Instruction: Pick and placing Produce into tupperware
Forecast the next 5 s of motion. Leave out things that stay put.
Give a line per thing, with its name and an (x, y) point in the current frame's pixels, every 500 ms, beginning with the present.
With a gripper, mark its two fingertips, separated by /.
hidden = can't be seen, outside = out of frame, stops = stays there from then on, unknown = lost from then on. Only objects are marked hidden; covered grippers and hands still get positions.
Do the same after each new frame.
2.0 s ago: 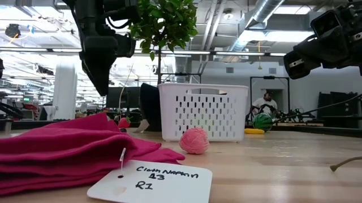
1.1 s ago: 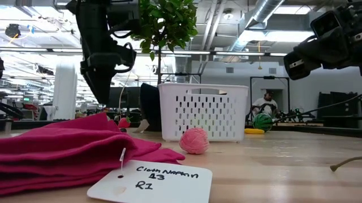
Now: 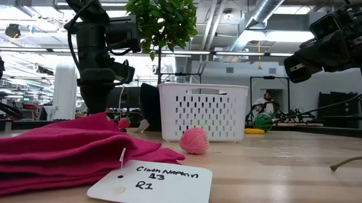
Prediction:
green apple: hidden hidden hidden hidden hidden (106, 113) (108, 103) (122, 83) (144, 67) (170, 66) (184, 102)
robot's left gripper: (98, 122)/(99, 123) (99, 121)/(101, 122) (99, 122)/(101, 122) (91, 132)/(93, 132) (93, 133)/(95, 132) (100, 122)/(103, 121) (102, 108)/(105, 105) (120, 92)/(123, 82) (147, 74)/(150, 58) (169, 76)/(171, 63) (183, 80)/(185, 70)

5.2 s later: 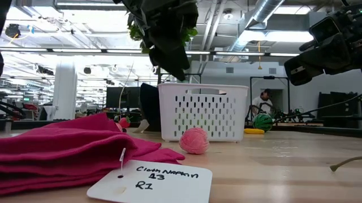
robot's left gripper: (183, 80)/(185, 70) (152, 73)/(152, 76) (107, 76)/(111, 84) (91, 86)/(97, 92) (104, 92)/(110, 96) (111, 96)/(118, 97) (112, 104)/(120, 102) (121, 105)/(131, 100) (120, 106)/(130, 101) (124, 108)/(133, 102) (127, 116)/(135, 110)
robot's right gripper: (301, 56)/(297, 58) (302, 58)/(297, 60) (303, 62)/(298, 64) stops

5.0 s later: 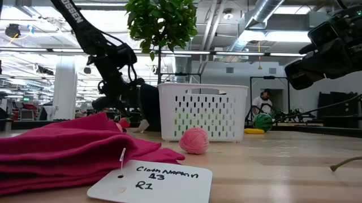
robot's left gripper: (127, 116)/(135, 110) (123, 116)/(131, 111) (124, 115)/(130, 111) (129, 121)/(134, 117) (126, 123)/(131, 119) (125, 122)/(129, 120) (125, 122)/(125, 122) (127, 117)/(127, 117) (119, 111)/(119, 111) (114, 112)/(119, 109) (113, 110)/(121, 108)

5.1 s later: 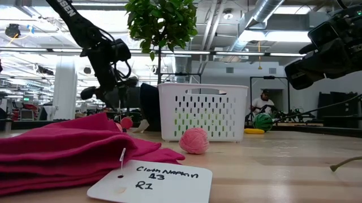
red strawberry: (127, 123) (127, 123) (127, 123) (127, 123) (127, 123) (126, 123) (119, 122) (107, 113) (110, 101) (118, 88) (125, 76)
robot's left gripper: (114, 109)/(122, 107) (123, 107)/(130, 106) (125, 115)/(131, 114) (128, 114)/(134, 112) (126, 118)/(132, 117) (127, 118)/(127, 118) (120, 118)/(120, 118) (109, 107)/(109, 107) (100, 94)/(100, 94) (110, 84)/(110, 84) (130, 64)/(130, 64)

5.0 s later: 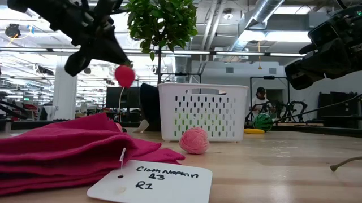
red strawberry: (125, 76) (155, 67) (179, 80) (183, 104) (183, 104) (183, 104) (183, 104) (183, 104) (183, 104) (183, 104) hidden
robot's left gripper: (130, 64)/(130, 64) (162, 52)/(162, 52) (187, 59)/(187, 59) (183, 64)/(189, 59) (179, 65)/(187, 60) (166, 49)/(173, 44) (164, 39)/(166, 35) (175, 72)/(176, 70) (176, 78)/(169, 81) (184, 98)/(168, 106) (190, 106)/(172, 113)
robot's right gripper: (301, 63)/(297, 65) (301, 63)/(297, 65) (301, 63)/(297, 65) (301, 63)/(297, 65) (301, 63)/(297, 65) (301, 63)/(297, 65) (301, 63)/(297, 65) (303, 68)/(298, 70) (305, 73)/(300, 75) (305, 74)/(301, 76) (306, 76)/(302, 78)

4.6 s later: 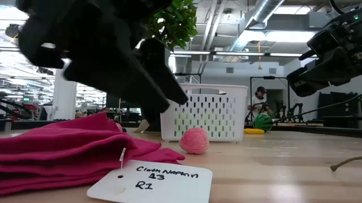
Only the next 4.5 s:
green apple: (187, 125) (191, 125) (196, 125) stops
red strawberry: (183, 104) hidden hidden hidden hidden hidden hidden (193, 105) stops
pink textured ball: (194, 141) (194, 141) (194, 141) (194, 141) (193, 142) (192, 144) (201, 118) (203, 82) (201, 83) (206, 114)
robot's left gripper: (186, 100)/(166, 110) (189, 107)/(172, 114) (198, 122)/(184, 130) (204, 138)/(191, 150) (204, 138)/(201, 142) (203, 138)/(202, 140) (212, 126)/(211, 127) (208, 69)/(209, 67) (205, 82)/(207, 80) (199, 78)/(206, 74)

